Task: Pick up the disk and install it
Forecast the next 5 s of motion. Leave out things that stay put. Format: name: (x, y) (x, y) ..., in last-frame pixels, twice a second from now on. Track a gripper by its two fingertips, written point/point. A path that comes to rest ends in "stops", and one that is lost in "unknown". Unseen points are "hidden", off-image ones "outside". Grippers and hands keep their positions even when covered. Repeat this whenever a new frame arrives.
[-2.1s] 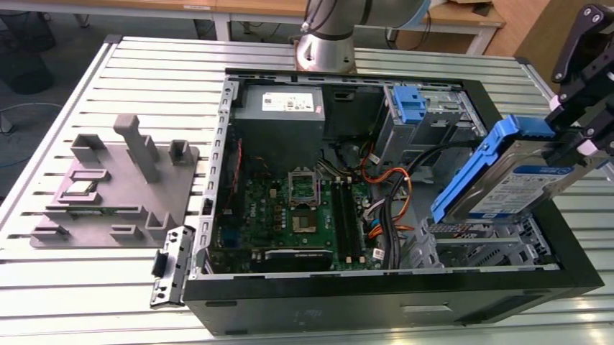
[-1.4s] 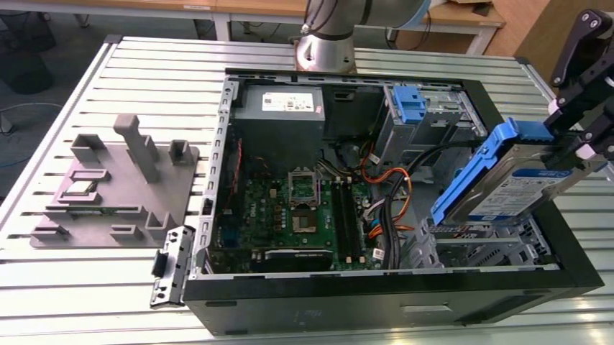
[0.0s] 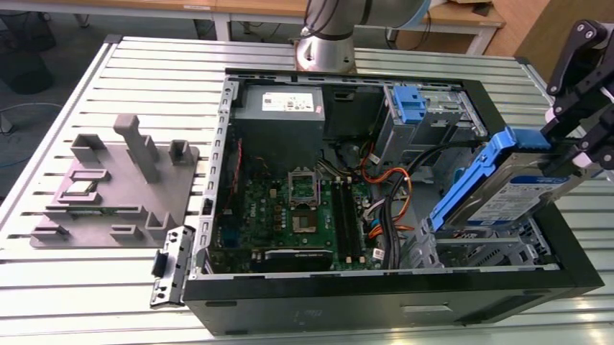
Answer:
hard drive in blue caddy: (507, 182) (505, 184) (505, 185) (505, 186) (504, 187) (503, 189) (500, 192) (497, 196) (494, 201) (491, 205) (487, 209)
black robot gripper: (538, 154)/(550, 174) (536, 156)/(548, 176) (535, 158)/(547, 178) (535, 158)/(547, 178) (534, 160)/(545, 180) (532, 162)/(543, 182) (527, 167)/(539, 187) (523, 172)/(534, 192) (517, 177)/(528, 197) (512, 182)/(523, 202) (506, 187)/(517, 207)

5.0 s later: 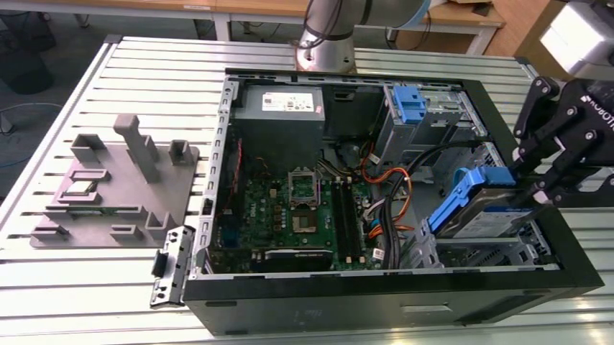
hard drive in blue caddy: (487, 209) (484, 213) (480, 217) (479, 218) (477, 220) (476, 221) (469, 229) (457, 241) stops
black robot gripper: (506, 187)/(517, 207) (501, 191)/(512, 211) (497, 195)/(508, 215) (495, 196)/(506, 217) (493, 197)/(503, 219) (491, 199)/(501, 221) (487, 197)/(500, 224) (483, 194)/(501, 228) (481, 194)/(497, 228) (478, 195)/(493, 228) (476, 195)/(490, 227)

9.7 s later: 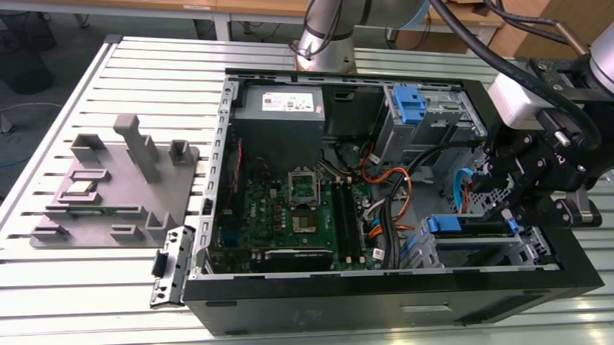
black robot gripper: (472, 189)/(488, 219) (470, 186)/(485, 213) (468, 184)/(482, 209) (468, 181)/(481, 206) (468, 176)/(480, 201) (466, 170)/(478, 195) stops

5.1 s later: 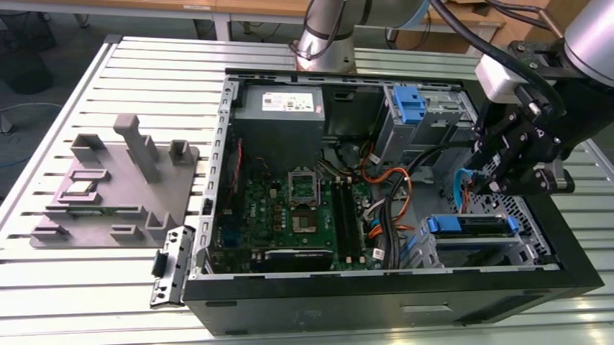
black robot gripper: (465, 168)/(475, 192) (466, 170)/(476, 195) (467, 173)/(477, 198) (467, 174)/(478, 200) (468, 177)/(477, 198) (468, 178)/(476, 197) (470, 184)/(474, 194) stops

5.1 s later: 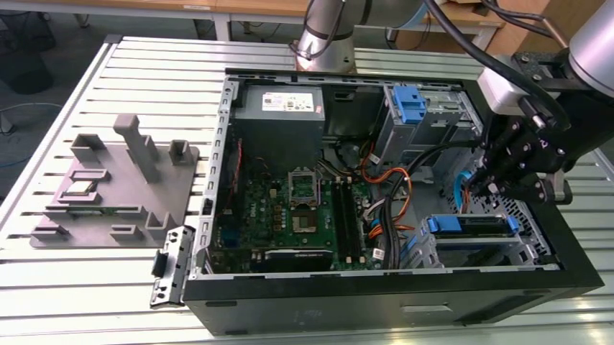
black robot gripper: (470, 186)/(474, 194) (474, 192)/(478, 201) (477, 199)/(481, 207) (478, 204)/(483, 213) (479, 205)/(484, 215) (479, 205)/(484, 215) (479, 205)/(484, 215) (479, 205)/(484, 215) (476, 207)/(481, 216) stops

